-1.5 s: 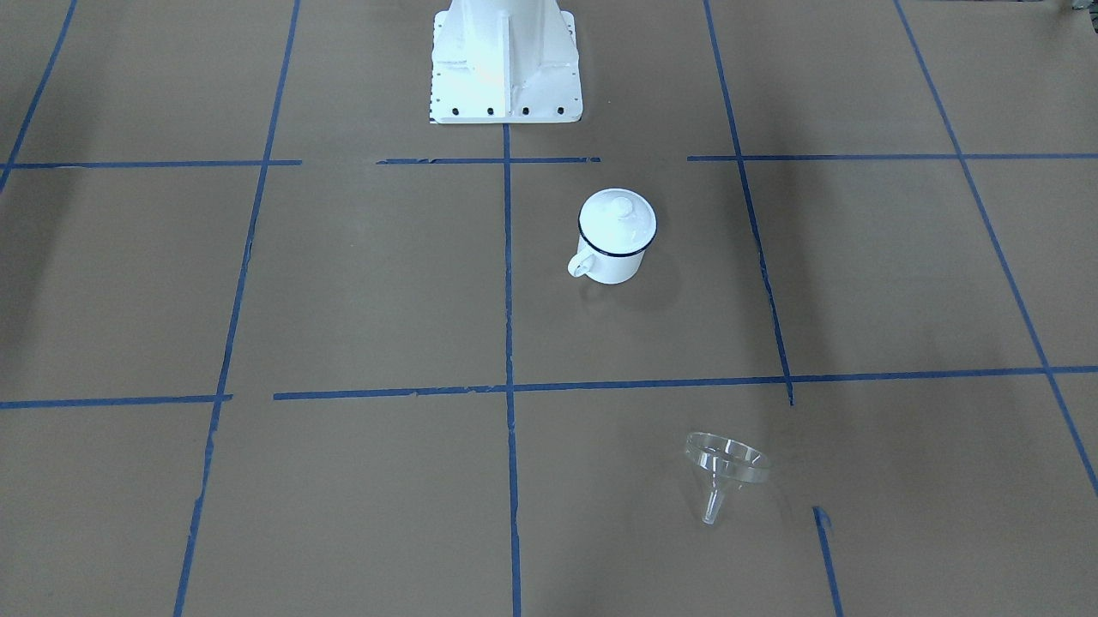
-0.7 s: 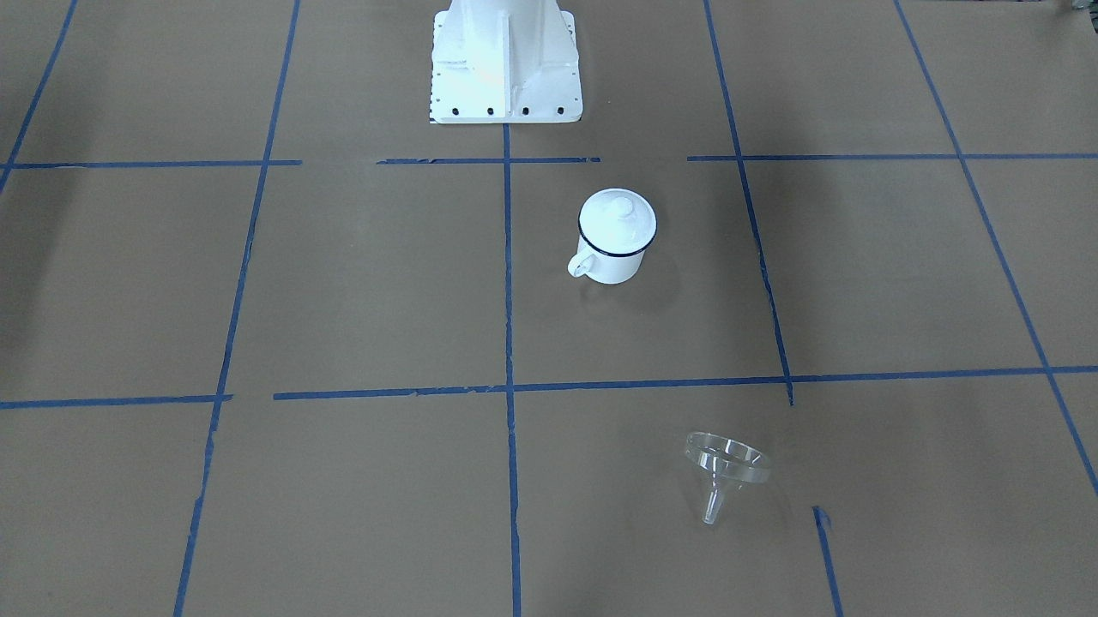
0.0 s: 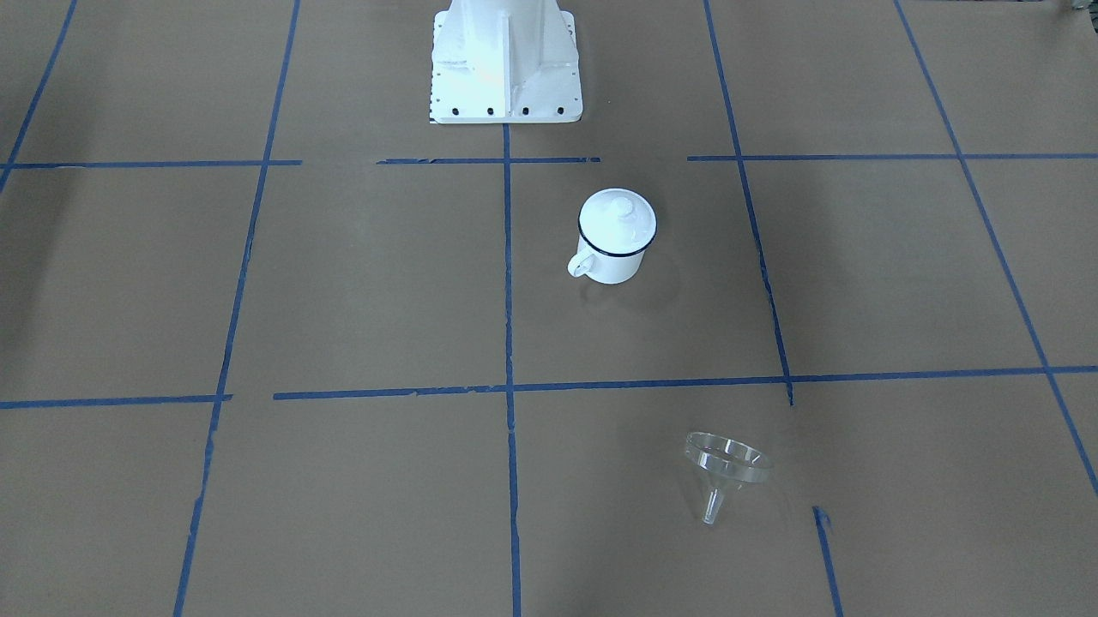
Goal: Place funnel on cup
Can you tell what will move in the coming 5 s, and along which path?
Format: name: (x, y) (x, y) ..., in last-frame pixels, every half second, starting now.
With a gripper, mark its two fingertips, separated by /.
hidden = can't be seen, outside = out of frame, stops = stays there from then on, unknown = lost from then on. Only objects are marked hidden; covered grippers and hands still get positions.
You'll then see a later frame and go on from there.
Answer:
robot's left gripper: outside (1028, 284)/(952, 265) (801, 256)/(731, 262) (663, 210)/(599, 224) (644, 204)/(586, 217) (645, 205)/(588, 218) (646, 207)/(591, 219) (646, 208)/(592, 220) (641, 211)/(597, 221) (637, 210)/(598, 218) (629, 206)/(607, 211)

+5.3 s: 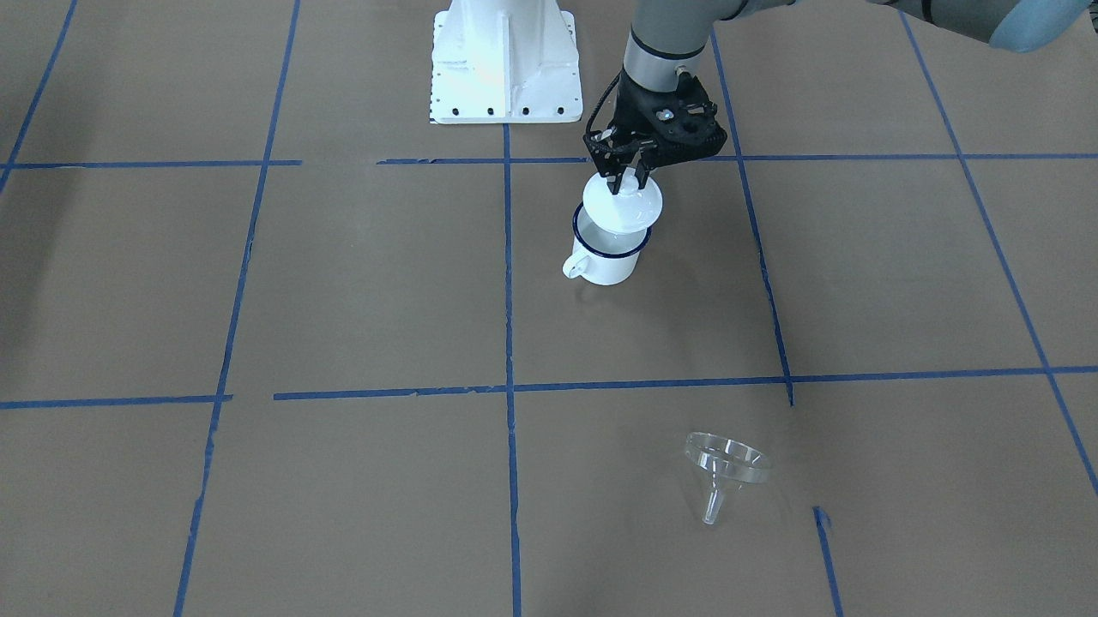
white round lid: (623, 201) (684, 162) (703, 190) (712, 231) (717, 253) stops
robot's left gripper: (638, 188)/(615, 192) (702, 144)/(678, 145) (735, 192)/(713, 193) (733, 241)/(712, 241) (733, 244)/(713, 244) (739, 242)/(702, 241) (778, 253)/(720, 256) (761, 302)/(730, 319) (748, 385)/(736, 407) (750, 418)/(742, 441) (734, 448)/(726, 475)

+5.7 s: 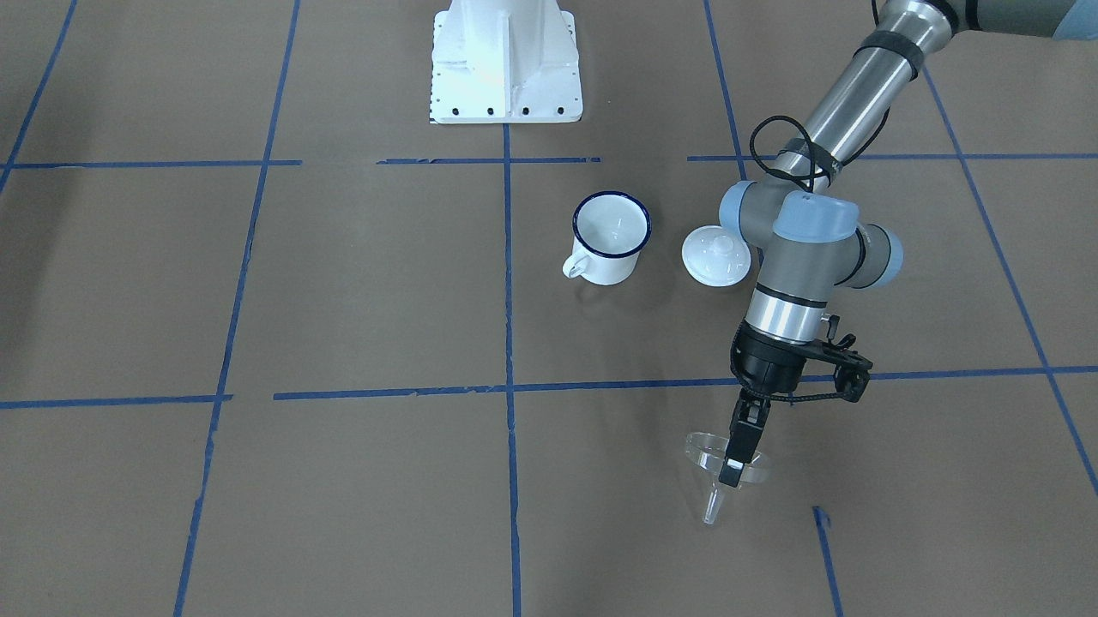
clear plastic funnel: (724, 470) (723, 469) (717, 463) (710, 457) (687, 358) (660, 233) (637, 175) (624, 194) (622, 209) (620, 223) (618, 226)
robot's left gripper: (732, 467)/(728, 483) (734, 476)/(732, 482) (736, 485)/(736, 486) (697, 439)/(696, 440) (642, 309)/(641, 310) (603, 203)/(601, 204) (589, 180)/(586, 181) (588, 210)/(586, 210) (582, 235)/(579, 236) stops

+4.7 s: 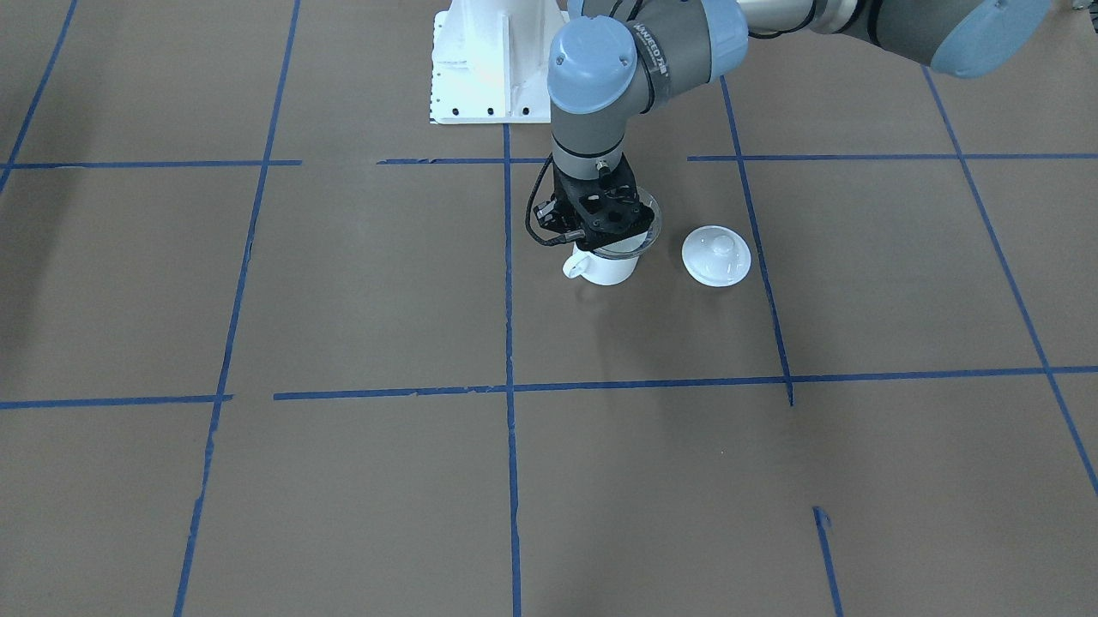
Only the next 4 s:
robot's left gripper: (586, 238)/(584, 239) (593, 237)/(576, 242) (647, 215)/(585, 227) (818, 214)/(745, 211) outside/(1017, 204) outside outside outside outside

